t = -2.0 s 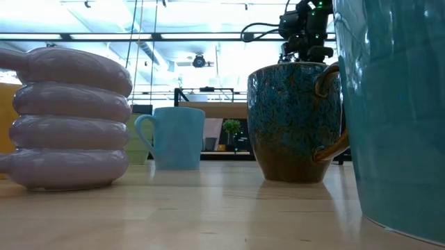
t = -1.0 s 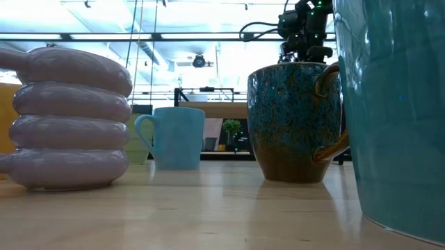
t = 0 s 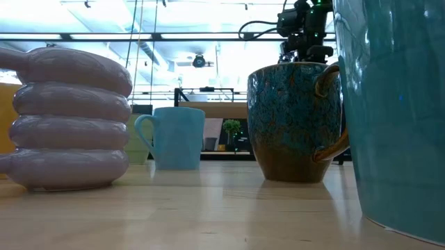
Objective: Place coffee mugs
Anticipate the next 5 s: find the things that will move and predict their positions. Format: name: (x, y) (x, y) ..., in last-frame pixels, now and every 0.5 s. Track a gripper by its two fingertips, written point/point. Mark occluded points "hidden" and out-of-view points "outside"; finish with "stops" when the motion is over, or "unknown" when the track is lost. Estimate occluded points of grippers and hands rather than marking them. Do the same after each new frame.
robot's left gripper: outside outside outside outside outside (144, 13)/(145, 1) (152, 28)/(151, 15) (140, 68)/(143, 57) (144, 83)/(149, 73) (153, 82)/(158, 71) (141, 92)/(147, 83)
robot's right gripper: (308, 86)/(303, 87) (309, 83)/(304, 83) (312, 71)/(307, 71) (311, 45)/(309, 46) (294, 14)/(295, 23) outside/(276, 8) outside/(269, 16) (269, 7)/(265, 28) (264, 18)/(264, 35) (261, 11)/(261, 31) (253, 6)/(254, 27)

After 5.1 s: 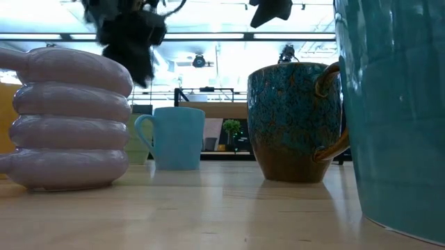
robot's left gripper: (147, 86)/(152, 76) (182, 89)/(186, 82) (186, 111)/(189, 107) (180, 112)/(180, 110) (169, 109)/(168, 108) (160, 111)/(154, 110) (163, 100)/(154, 96) (200, 60)/(204, 48) (210, 84)/(218, 76) (209, 76)/(217, 70) (203, 99)/(211, 95)
robot's right gripper: (252, 6)/(253, 27) (269, 12)/(271, 30) (273, 5)/(275, 23) (271, 5)/(274, 23) (272, 3)/(275, 21) outside/(268, 17) outside/(269, 18) (287, 8)/(288, 20) outside outside outside

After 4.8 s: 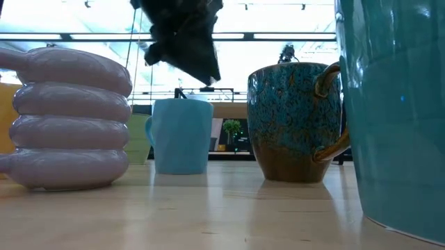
light blue mug: (181, 135) (179, 135) (176, 136) (190, 109) (215, 39) (222, 51) (213, 65) (209, 70) (208, 77) (207, 84) (208, 86)
robot's left gripper: (208, 86)/(217, 81) (198, 115)/(206, 112) (190, 135)/(196, 133) (198, 98)/(198, 97) (217, 30)/(216, 29) (222, 50)/(222, 49) (210, 66)/(209, 66) (204, 71)/(203, 71) (202, 82)/(201, 82) (203, 85)/(200, 85) (205, 84)/(202, 84)

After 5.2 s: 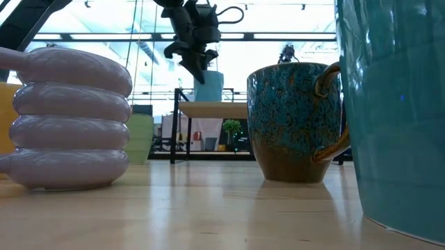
robot's left gripper: (206, 83)/(203, 83) (208, 77)/(203, 77) (211, 53)/(208, 53) (214, 63)/(212, 63) (210, 70)/(208, 71) (215, 66)/(214, 65) (211, 30)/(212, 25) (200, 18)/(199, 14) (181, 16)/(181, 13) (161, 19)/(162, 16) (168, 37)/(168, 34)
robot's right gripper: outside outside outside outside outside outside outside outside/(253, 1) outside (211, 22)/(217, 32) (202, 46)/(207, 52)

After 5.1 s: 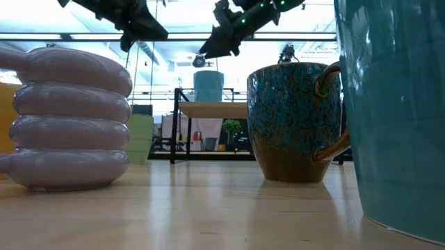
robot's left gripper: (167, 38)/(168, 35) (166, 33)/(167, 30) (166, 31)/(167, 28) (167, 30)/(167, 26) (166, 36)/(167, 33) (171, 69)/(174, 65) (179, 79)/(183, 76) (185, 93)/(189, 91) (184, 95)/(188, 93) (187, 89)/(192, 88) (193, 87)/(197, 85)
robot's right gripper: (200, 52)/(205, 57) (206, 68)/(209, 72) (209, 72)/(211, 75) (208, 72)/(210, 74) (207, 62)/(208, 64) (219, 60)/(221, 63) (230, 69)/(235, 72) (232, 78)/(236, 81) (233, 78)/(237, 82) (230, 83)/(234, 87) (227, 80)/(230, 85)

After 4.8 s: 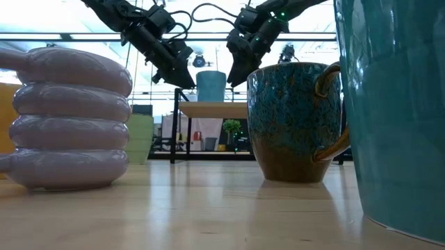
light blue mug: (211, 87) (215, 87) (218, 86) (222, 86) (227, 86) (233, 86) (240, 86) (245, 87) (254, 87) (259, 87) (260, 87)
robot's left gripper: (191, 88)/(195, 86) (195, 86)/(199, 84) (197, 88)/(201, 86) (204, 93)/(208, 91) (208, 88)/(212, 86) (215, 88)/(220, 86) (221, 87)/(226, 84) (225, 86)/(230, 84) (236, 85)/(240, 83) (240, 84)/(244, 82) (245, 85)/(248, 82)
robot's right gripper: (228, 81)/(232, 85) (227, 81)/(231, 85) (237, 83)/(240, 87) (240, 84)/(243, 87) (250, 89)/(254, 91) (260, 80)/(263, 82) (264, 77)/(268, 79) (273, 76)/(276, 78) (276, 75)/(280, 77) (281, 73)/(284, 76) (281, 66)/(284, 69)

